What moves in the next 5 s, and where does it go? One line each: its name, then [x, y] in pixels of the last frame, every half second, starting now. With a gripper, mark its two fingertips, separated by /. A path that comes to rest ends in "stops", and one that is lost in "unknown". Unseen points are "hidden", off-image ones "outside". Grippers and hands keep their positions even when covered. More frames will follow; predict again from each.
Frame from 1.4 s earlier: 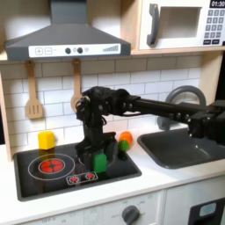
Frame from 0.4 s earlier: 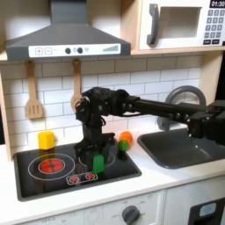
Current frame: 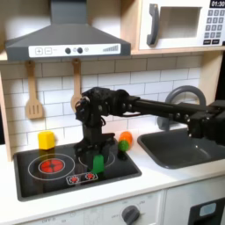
green block: [97, 162] [89, 159] [81, 157] [73, 155] [71, 154] stops
gripper: [90, 164]/[98, 161] [85, 160]/[94, 157] [75, 157]/[84, 153] [65, 156]/[73, 152] [63, 157]/[72, 152] [62, 164]/[78, 156] [61, 160]/[77, 152] [59, 156]/[75, 148] [58, 157]/[75, 149] [59, 156]/[73, 150] [62, 156]/[70, 152]

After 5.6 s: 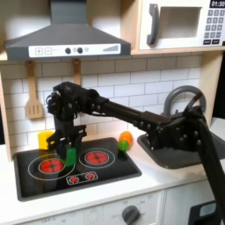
green block: [69, 155] [73, 152] [76, 149] [77, 145] [82, 147] [93, 149] [101, 152] [103, 155] [102, 156] [101, 159] [100, 160]
gripper: [63, 156]/[71, 152] [67, 155]/[76, 150] [69, 149]/[78, 145] [70, 146]/[78, 141] [75, 147]/[84, 143] [90, 149]/[99, 145] [95, 152]/[104, 148] [96, 155]/[105, 151] [95, 157]/[104, 153] [94, 160]/[103, 156] [93, 160]/[102, 156]

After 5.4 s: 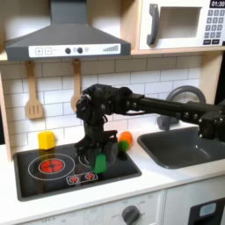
gripper: [92, 163]/[101, 159] [91, 164]/[100, 160] [93, 164]/[102, 160] [94, 166]/[103, 162] [94, 166]/[104, 162] [89, 169]/[107, 160] [89, 167]/[106, 159] [88, 162]/[106, 155] [91, 163]/[109, 156] [89, 163]/[107, 157] [88, 165]/[106, 158]

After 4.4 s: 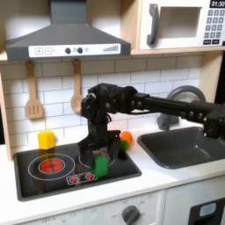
green block: [100, 166] [100, 166] [100, 166] [100, 166] [100, 166] [99, 166] [99, 166] [98, 162] [96, 156] [95, 149] [104, 148]
gripper: [90, 163]/[108, 156] [88, 165]/[106, 158] [88, 166]/[106, 160] [89, 167]/[107, 161] [88, 169]/[106, 163] [88, 171]/[105, 165] [91, 170]/[101, 166] [91, 170]/[101, 166] [90, 162]/[99, 158] [88, 151]/[97, 148] [94, 154]/[103, 151]

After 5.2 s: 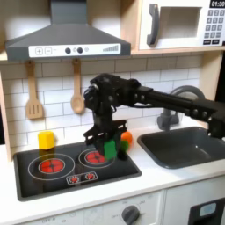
green block: [108, 148] [117, 146] [127, 143] [138, 139] [149, 135] [160, 135] [168, 135] [168, 139] [169, 142] [155, 141] [138, 141]
gripper: [102, 151]/[111, 147] [112, 149]/[121, 145] [121, 147]/[130, 143] [133, 142]/[142, 138] [142, 139]/[151, 135] [153, 138]/[162, 135] [161, 139]/[170, 137] [160, 144]/[169, 142] [161, 146]/[170, 144] [147, 145]/[156, 142] [130, 146]/[139, 144]

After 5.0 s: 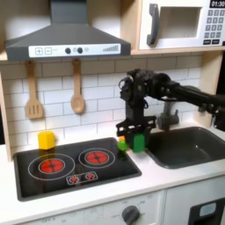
green block: [138, 141] [123, 152] [114, 156] [107, 161] [100, 165] [98, 167] stops
gripper: [130, 146]/[139, 144] [116, 157]/[125, 154] [107, 161]/[116, 157] [99, 164]/[108, 160] [93, 171]/[102, 166] [91, 172]/[100, 168] [90, 173]/[100, 169] [90, 175]/[102, 170] [87, 178]/[106, 170] [81, 144]/[100, 136] [76, 117]/[96, 109]

